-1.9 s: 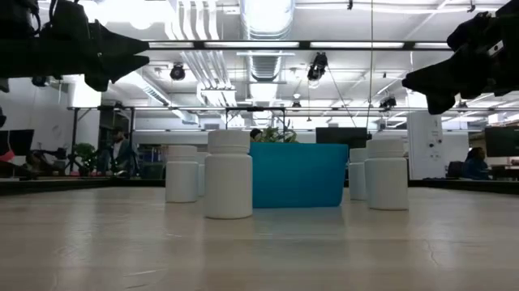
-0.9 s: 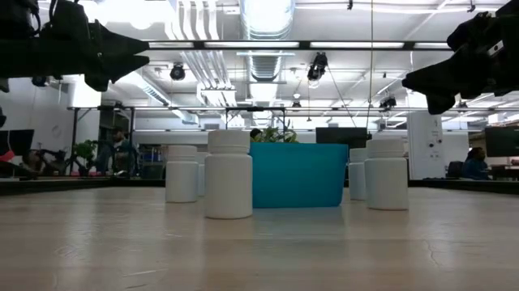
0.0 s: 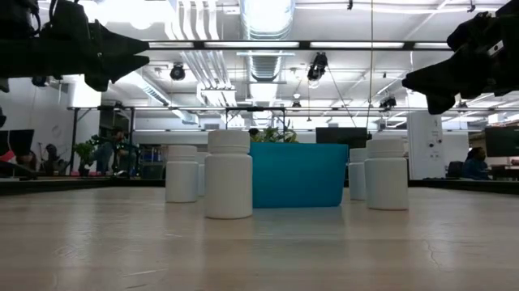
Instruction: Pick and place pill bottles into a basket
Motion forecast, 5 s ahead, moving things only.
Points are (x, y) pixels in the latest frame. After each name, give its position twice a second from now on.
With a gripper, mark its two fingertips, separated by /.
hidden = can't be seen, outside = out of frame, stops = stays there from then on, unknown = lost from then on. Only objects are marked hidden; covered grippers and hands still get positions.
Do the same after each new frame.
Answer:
robot's left gripper: (148, 63)/(149, 53) (148, 63)/(149, 53) (148, 63)/(149, 53) (148, 63)/(149, 53) (148, 63)/(149, 53) (148, 63)/(149, 53) (148, 63)/(149, 53) (148, 63)/(149, 53) (147, 55)/(147, 43) stops

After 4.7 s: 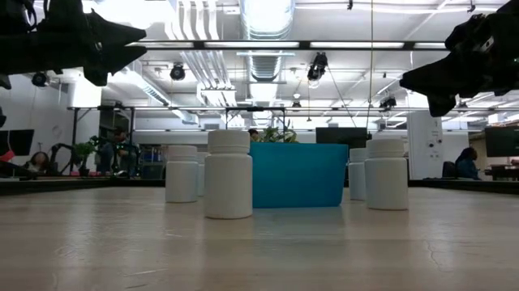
robot's left gripper: (146, 53)/(146, 40) (147, 57)/(147, 40) (149, 52)/(147, 43) (144, 35)/(144, 35) outside outside outside outside outside outside outside
robot's right gripper: (402, 79)/(399, 83) (400, 72)/(398, 77) (398, 72)/(396, 77) (397, 59)/(396, 62) (405, 21)/(405, 22) outside/(384, 8) outside outside outside/(359, 14) (364, 13)/(361, 28) (357, 14)/(356, 28)

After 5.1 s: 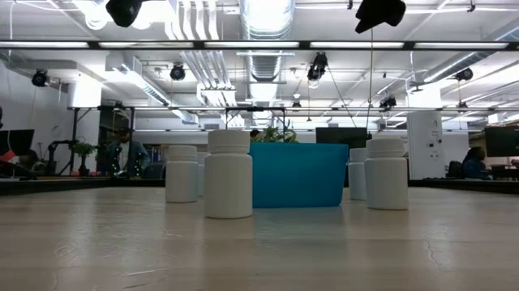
robot's right gripper: (358, 20)/(358, 32) (362, 37)/(362, 48) (367, 45)/(365, 58) (380, 80)/(374, 89) (364, 74)/(359, 84) (350, 66)/(345, 76) (348, 70)/(347, 80) (352, 74)/(352, 87) (359, 76)/(358, 91) (362, 88)/(358, 106) (366, 103)/(361, 120)

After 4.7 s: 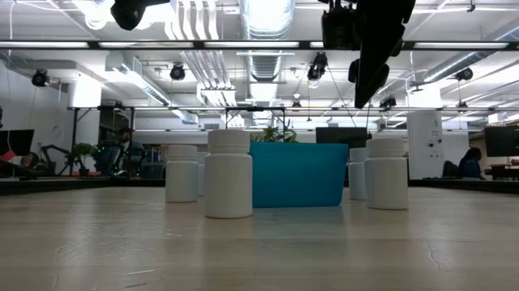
robot's right gripper: (362, 89)/(358, 108) (368, 113)/(362, 128) (365, 122)/(359, 133) (365, 130)/(358, 139) (364, 135)/(359, 144) (360, 133)/(355, 143) (359, 139)/(355, 149) (358, 143)/(354, 153) (362, 148)/(358, 157) (364, 153)/(360, 163) (359, 151)/(356, 161)

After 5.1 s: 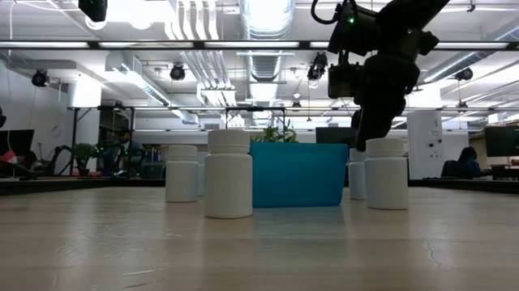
white pill bottle: (362, 174) (362, 174) (362, 174) (362, 174) (362, 172) (349, 154) (336, 135) (323, 116) (303, 120) (270, 117) (273, 127)
robot's right gripper: (357, 151)/(355, 161) (357, 153)/(355, 163) (358, 157)/(357, 167) (358, 159)/(357, 167) (358, 160)/(357, 166) (355, 158)/(354, 163) (343, 142)/(343, 148) (316, 102)/(316, 109) (296, 105)/(296, 113) (265, 104)/(265, 110) (268, 112)/(268, 117)

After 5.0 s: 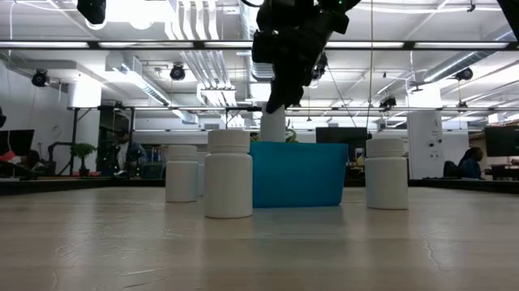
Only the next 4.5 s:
white pill bottle: (273, 127) (279, 139) (284, 151) hidden hidden hidden hidden hidden hidden hidden
robot's right gripper: (268, 112)/(268, 117) (279, 130)/(278, 134) (279, 138)/(278, 141) (282, 146)/(281, 149) (282, 151)/(282, 154) (282, 155)/(281, 159) (282, 161)/(282, 164) stops

